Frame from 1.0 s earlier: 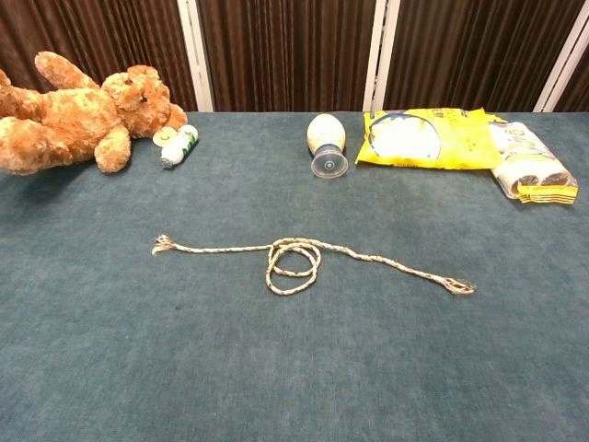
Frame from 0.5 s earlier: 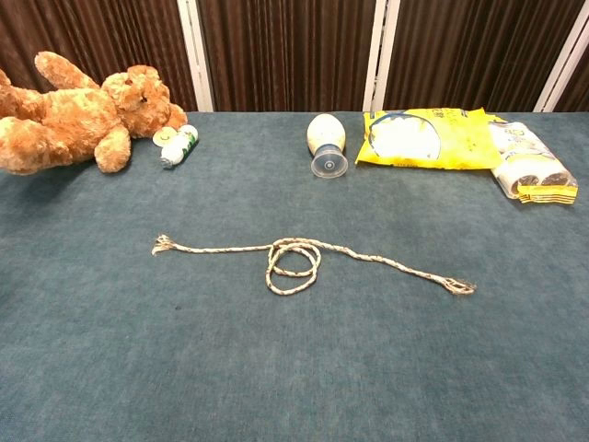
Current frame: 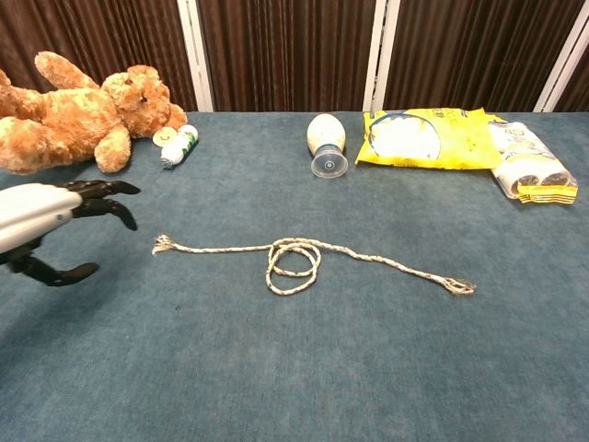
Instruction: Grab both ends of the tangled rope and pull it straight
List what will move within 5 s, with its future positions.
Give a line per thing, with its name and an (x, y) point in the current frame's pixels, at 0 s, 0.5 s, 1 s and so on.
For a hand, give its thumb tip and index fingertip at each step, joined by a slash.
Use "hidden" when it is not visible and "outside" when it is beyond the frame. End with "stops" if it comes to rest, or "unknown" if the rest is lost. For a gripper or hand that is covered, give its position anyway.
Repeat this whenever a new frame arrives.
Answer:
white braided rope: (312, 262) (312, 262) (312, 262) (312, 262) (310, 261) (304, 259) (299, 257) (297, 256) (295, 255) (299, 252) (324, 245)
left robot hand: (96, 266)/(135, 228) (142, 257)/(167, 231) (163, 250)/(178, 234) (164, 252)/(169, 246) (161, 240)/(165, 236) (139, 233)/(144, 229) (122, 229)/(127, 226) (118, 227)/(122, 223) (116, 226)/(120, 222) (108, 223)/(112, 219) (75, 213)/(79, 208)
right robot hand: outside outside outside outside outside (585, 307)/(542, 250) (485, 296)/(461, 264) (463, 296)/(445, 273) (456, 291)/(449, 283) (477, 274)/(472, 267) (568, 218)/(563, 212)

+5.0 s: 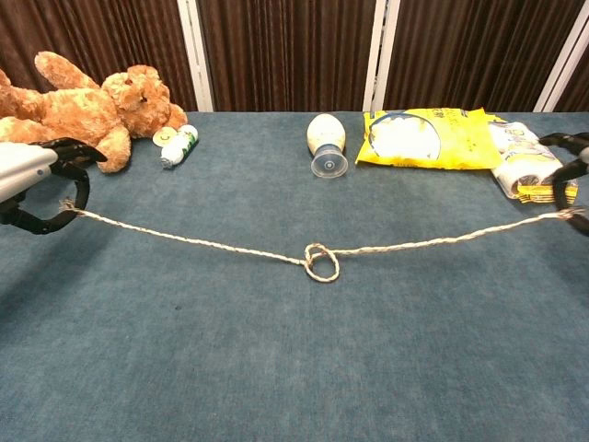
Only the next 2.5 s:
white braided rope: (324, 245) (329, 241) (336, 226) (338, 252) (342, 255) (342, 254)
left robot hand: (75, 213)/(79, 208) (49, 219)/(53, 215) (43, 229)/(48, 226) (55, 242)/(59, 238) (49, 246)/(78, 200) (9, 208)/(33, 151)

